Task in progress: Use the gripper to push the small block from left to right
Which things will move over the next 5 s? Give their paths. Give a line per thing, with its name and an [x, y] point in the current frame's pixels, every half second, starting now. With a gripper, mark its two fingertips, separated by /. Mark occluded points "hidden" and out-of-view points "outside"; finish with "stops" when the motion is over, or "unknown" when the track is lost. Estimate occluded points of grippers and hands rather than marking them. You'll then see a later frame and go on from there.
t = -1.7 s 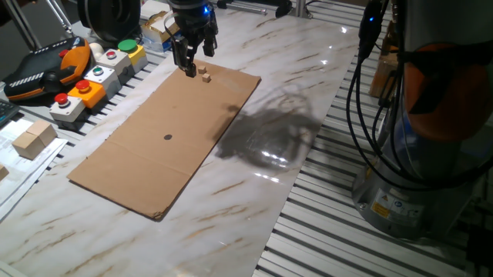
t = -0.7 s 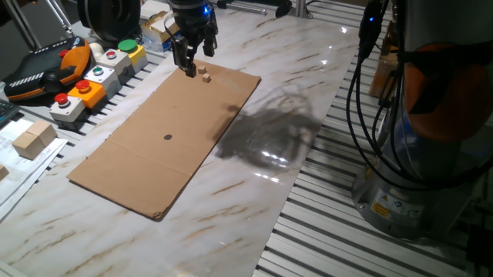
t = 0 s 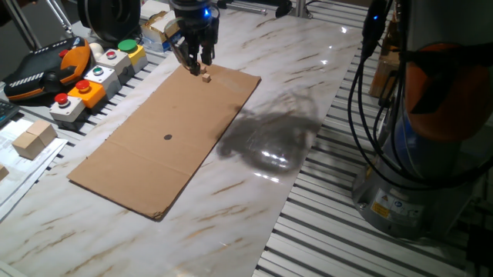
gripper: [195, 73]/[208, 63] [200, 71]/[202, 69] [202, 70]/[202, 70] [202, 70]/[202, 70] [203, 71]/[203, 71] [211, 72]/[211, 72] [215, 71]/[215, 71] [217, 70]/[217, 70] [217, 70]/[217, 70] [217, 70]/[217, 70] [212, 67]/[212, 67]

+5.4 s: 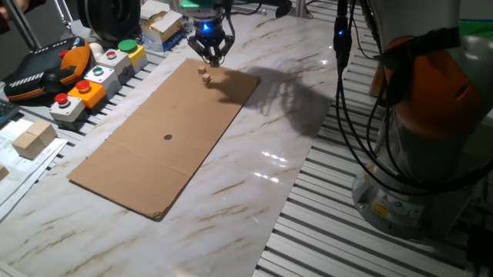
gripper: [214, 65]/[214, 65] [215, 65]/[215, 65] [216, 66]/[216, 66] [215, 65]/[215, 65] [214, 67]/[214, 67] [214, 68]/[214, 68] [214, 68]/[214, 68] [214, 65]/[214, 65] [210, 62]/[210, 62] [205, 60]/[214, 63] [198, 59]/[216, 64]

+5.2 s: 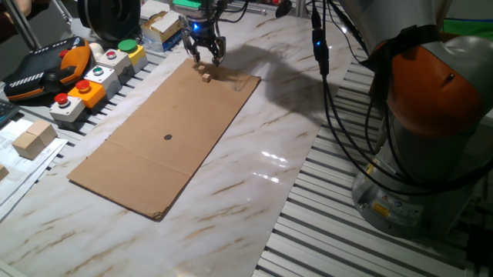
gripper: [197, 61]/[215, 65] [196, 63]/[213, 67] [196, 65]/[211, 69] [196, 66]/[210, 69] [197, 68]/[209, 70] [200, 69]/[206, 70] [202, 66]/[207, 67] [205, 67]/[211, 68] [208, 69]/[213, 71] [206, 71]/[212, 72] [204, 73]/[209, 75]

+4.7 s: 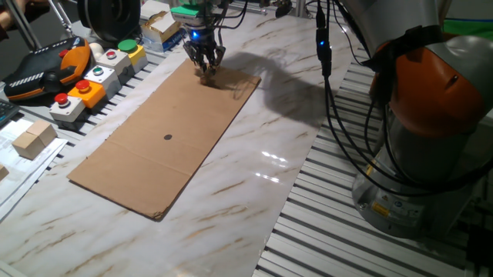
small wooden block: [198, 72] [196, 75] [194, 77] [192, 80] [191, 81] [190, 82] [190, 83] [190, 83] [190, 83] [189, 84] [187, 86]
small wooden block: [204, 80] [202, 82] [200, 85] [198, 87] [196, 89] [195, 90] [195, 90] [194, 91] [194, 91] [193, 92] [191, 94]
gripper: [205, 72]/[211, 73] [203, 74]/[208, 76] [201, 77]/[206, 78] [199, 79]/[204, 81] [197, 81]/[202, 82] [195, 82]/[201, 83] [195, 82]/[200, 84] [195, 82]/[200, 84] [195, 82]/[200, 84] [194, 83]/[199, 85] [191, 85]/[196, 87]

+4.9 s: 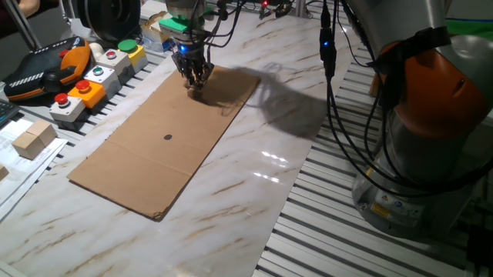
small wooden block: [188, 85] [183, 89] [180, 93] [177, 96] [175, 99] [173, 101] [169, 105] [166, 108] [164, 111] [162, 114] [161, 116]
small wooden block: [192, 93] [188, 97] [184, 100] [181, 104] [179, 106] [176, 109] [173, 113] [170, 117] [168, 120] [166, 122] [164, 125]
gripper: [192, 85]/[197, 87] [189, 87]/[194, 89] [186, 91]/[191, 93] [182, 94]/[187, 96] [180, 96]/[185, 98] [178, 98]/[183, 100] [175, 102]/[180, 104] [172, 105]/[178, 108] [170, 108]/[175, 110] [168, 111]/[173, 113] [167, 114]/[172, 117]

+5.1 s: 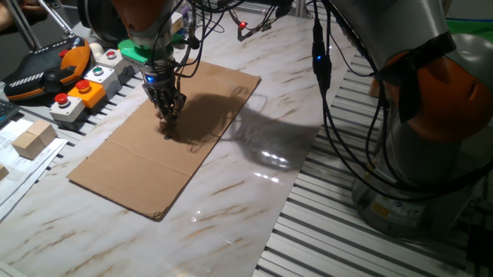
small wooden block: [160, 117] [160, 117] [160, 118] [159, 118] [157, 120] [155, 121] [153, 123] [149, 125] [146, 128] [143, 130] [139, 133]
small wooden block: [163, 125] [163, 126] [163, 126] [162, 127] [160, 128] [158, 130] [156, 132] [153, 135] [150, 137] [147, 140] [143, 142]
gripper: [167, 114]/[172, 117] [166, 115]/[171, 118] [166, 115]/[171, 118] [166, 115]/[171, 118] [166, 115]/[171, 118] [163, 118]/[168, 121] [160, 120]/[164, 123] [157, 122]/[161, 125] [153, 126]/[158, 129] [151, 127]/[155, 130] [147, 131]/[152, 134]

